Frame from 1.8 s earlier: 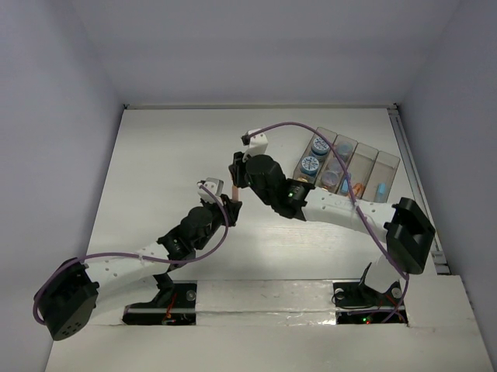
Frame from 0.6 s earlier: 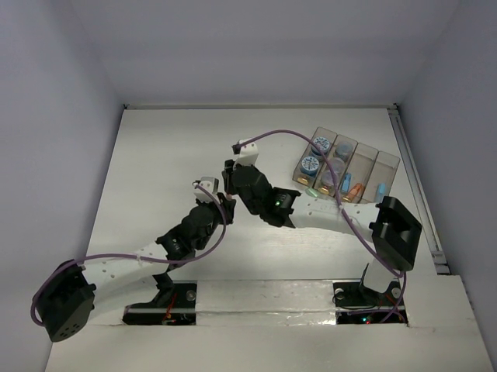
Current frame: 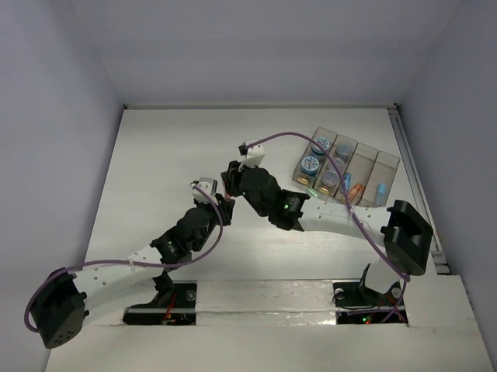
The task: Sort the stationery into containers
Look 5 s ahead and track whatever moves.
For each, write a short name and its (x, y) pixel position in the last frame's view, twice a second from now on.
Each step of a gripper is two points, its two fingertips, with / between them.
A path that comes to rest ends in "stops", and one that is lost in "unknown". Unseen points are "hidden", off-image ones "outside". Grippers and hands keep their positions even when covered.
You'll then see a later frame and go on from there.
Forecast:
orange highlighter: (227, 193) (224, 192) (221, 183) (215, 161) (209, 139) (213, 139) (224, 157) (235, 176) (240, 182) stops
left gripper: (235, 201)/(225, 199) (231, 201)/(222, 199) (228, 193)/(219, 191) (225, 172)/(215, 172) (221, 151)/(211, 152) (226, 151)/(215, 153) (234, 171)/(225, 172) (243, 190)/(234, 191) (248, 196)/(239, 196) stops
right gripper: (224, 188)/(230, 191) (221, 185)/(227, 190) (222, 191)/(228, 198) (227, 211)/(234, 219) (233, 230)/(240, 239) (235, 227)/(246, 237) (233, 203)/(253, 215) (232, 180)/(260, 192) (230, 171)/(251, 183) (230, 171)/(243, 178) (231, 170)/(240, 176)

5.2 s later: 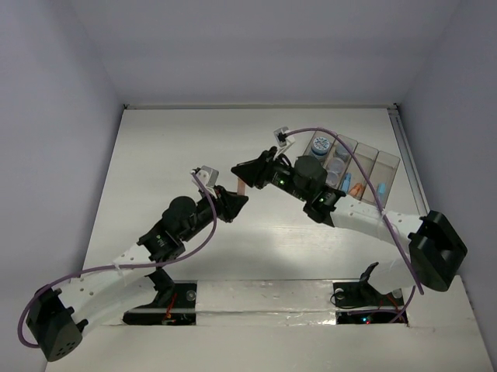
orange highlighter: (241, 184) (242, 188) (243, 192) (242, 195) (243, 193) (244, 192) (298, 188) (358, 186) (373, 188) (373, 192) hidden
left gripper: (248, 198)/(241, 198) (248, 203)/(240, 201) (247, 208)/(240, 205) (246, 212)/(239, 208) (243, 196)/(234, 191) (240, 181)/(228, 174) (247, 197)/(232, 185) (257, 216)/(241, 202) (258, 222)/(242, 206) stops
right gripper: (231, 170)/(240, 175) (233, 174)/(242, 176) (236, 179)/(243, 178) (235, 182)/(243, 177) (237, 182)/(244, 178) (238, 182)/(245, 179) (292, 175)/(300, 177) (355, 171)/(362, 179) (371, 171)/(380, 183) (371, 171)/(383, 188) (334, 200)/(345, 208)

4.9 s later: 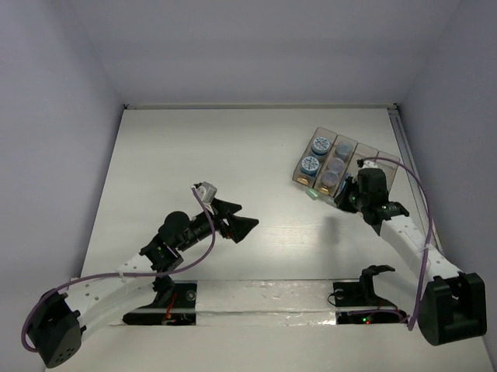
green highlighter body: (340, 205) (340, 205) (340, 205) (340, 205) (332, 207) (318, 212) hidden hidden hidden hidden (245, 209)
left gripper: (259, 222)/(242, 207) (259, 220)/(241, 205) (258, 220)/(241, 205) (258, 219)/(241, 205) (258, 219)/(241, 205) (258, 219)/(241, 205) (258, 220)/(241, 205) (258, 220)/(241, 205) (254, 217)/(235, 205) (246, 213)/(227, 204) (241, 217)/(230, 202)
right gripper: (335, 201)/(346, 208) (330, 199)/(342, 204) (328, 198)/(341, 202) (322, 200)/(336, 202) (312, 205)/(327, 205) (300, 212)/(313, 212) (299, 212)/(311, 211) (296, 210)/(304, 210) (272, 212)/(281, 213) (245, 211)/(256, 214) (273, 209)/(284, 211)

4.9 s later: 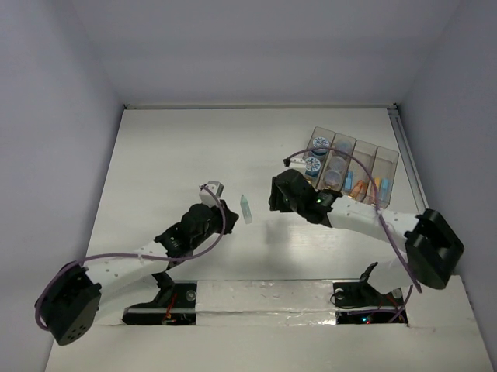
left gripper: (238, 216)/(226, 203) (254, 219)/(252, 193) (260, 217)/(249, 196) (264, 217)/(241, 199) (262, 218)/(242, 203) (256, 220)/(242, 209) (254, 220)/(244, 213) (256, 220)/(248, 215) stops
right gripper: (270, 209)/(281, 212) (289, 206)/(301, 208) (290, 213)/(304, 216) (293, 213)/(307, 216) (295, 213)/(307, 215) (293, 210)/(305, 212) (293, 203)/(304, 207) (292, 193)/(303, 200) (290, 196)/(301, 203) (286, 198)/(296, 204) (283, 199)/(293, 202)

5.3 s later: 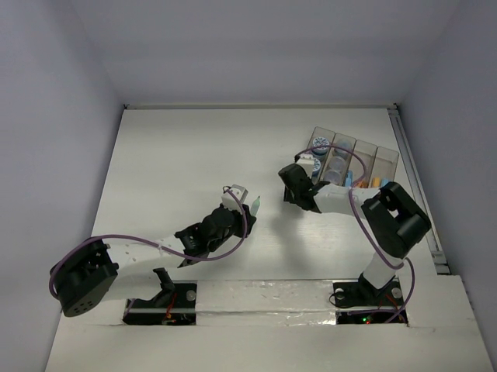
green highlighter body: (254, 210) (254, 210) (256, 204) (259, 198) (257, 190) (255, 183) stops
left gripper: (256, 219)/(248, 215) (256, 219)/(248, 215) (260, 212)/(251, 209) (263, 206)/(254, 202) (261, 199)/(253, 195) (258, 192)/(252, 187) (256, 190)/(251, 186) stops
right gripper: (284, 201)/(293, 203) (283, 198)/(290, 200) (275, 185)/(281, 189) (267, 172)/(272, 179) (260, 161)/(265, 164) (253, 150)/(259, 149) (252, 148)/(257, 145) (253, 149)/(258, 144) (253, 151)/(258, 146) (253, 154)/(258, 150) (253, 155)/(258, 152)

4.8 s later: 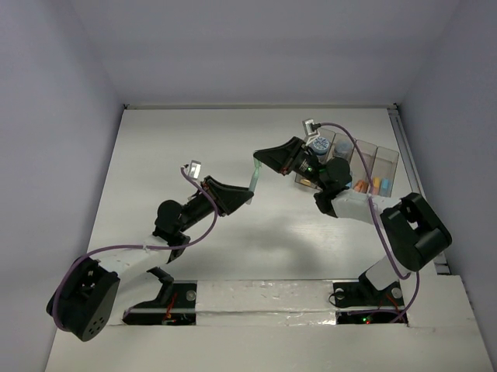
green highlighter body: (253, 184) (254, 184) (257, 187) (260, 185) (260, 184) (261, 182) (258, 177) (248, 185) (247, 191) stops
green highlighter cap: (257, 161) (258, 163) (262, 167) (264, 166) (265, 164) (269, 164) hidden (262, 174) hidden hidden hidden
left gripper: (254, 194)/(250, 189) (255, 194)/(251, 189) (259, 195)/(254, 191) (261, 194)/(256, 190) (262, 192)/(257, 188) (261, 191)/(257, 186) (258, 187)/(254, 181) (248, 195)/(245, 188) (248, 200)/(244, 195) (250, 205)/(243, 199) (252, 207)/(243, 198)
right gripper: (253, 156)/(258, 152) (254, 157)/(259, 154) (258, 161)/(263, 159) (261, 160)/(265, 158) (262, 157)/(266, 156) (265, 164)/(269, 162) (259, 183)/(261, 179) (261, 195)/(263, 188) (248, 196)/(271, 200) (242, 194)/(264, 199) (243, 189)/(251, 189)

